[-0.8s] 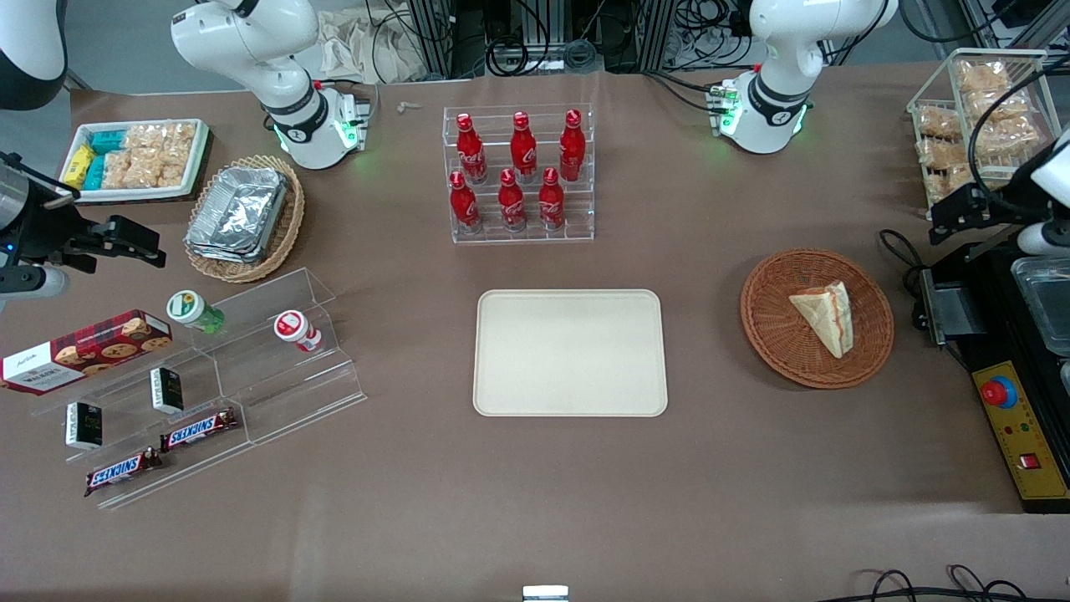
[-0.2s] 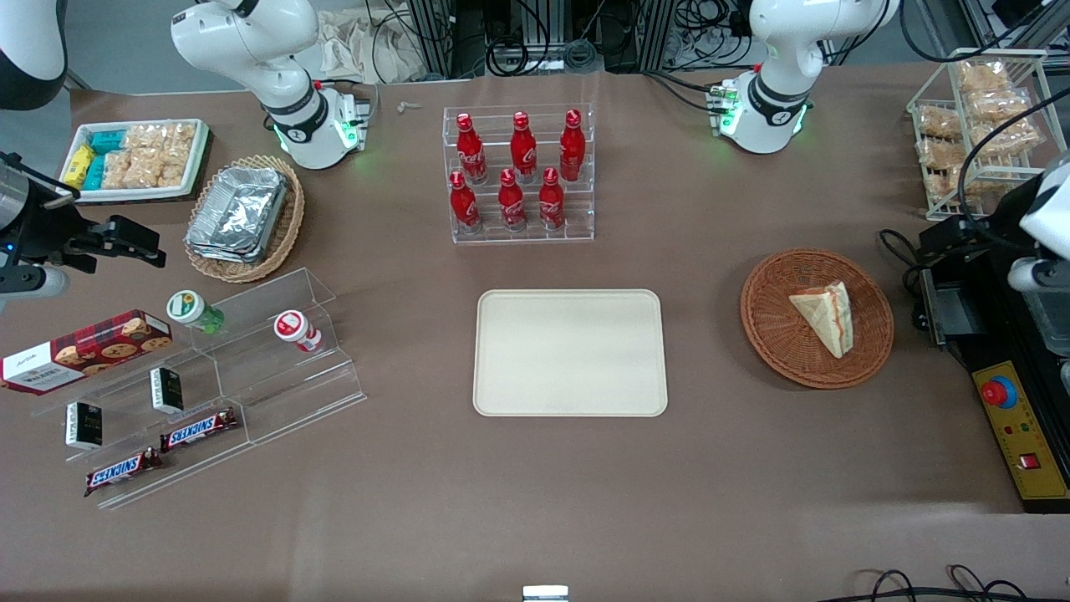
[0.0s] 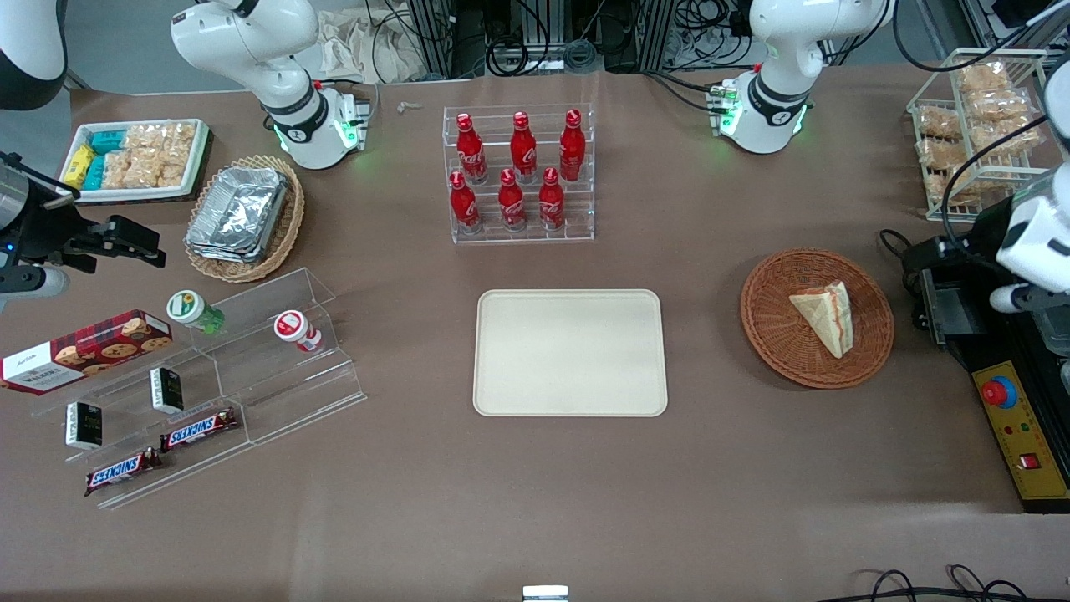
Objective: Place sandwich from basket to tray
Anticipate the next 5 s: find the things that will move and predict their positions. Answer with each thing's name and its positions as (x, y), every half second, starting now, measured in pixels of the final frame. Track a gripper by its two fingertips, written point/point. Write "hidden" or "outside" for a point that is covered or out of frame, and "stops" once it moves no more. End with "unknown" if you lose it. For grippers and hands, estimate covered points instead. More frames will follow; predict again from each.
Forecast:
triangular sandwich: (826, 314) (826, 314) (826, 314) (826, 314) (817, 310) (797, 302) (776, 293) (711, 317) (650, 358) (637, 369) (637, 370)
gripper: (906, 270)/(966, 259) (853, 316)/(886, 284) (824, 312)/(857, 282) (815, 313)/(846, 287) (824, 312)/(834, 302) (863, 294)/(871, 287) (847, 263)/(857, 258) (708, 294)/(717, 293) (643, 346)/(650, 345) (632, 354)/(651, 352) (641, 368)/(690, 358)

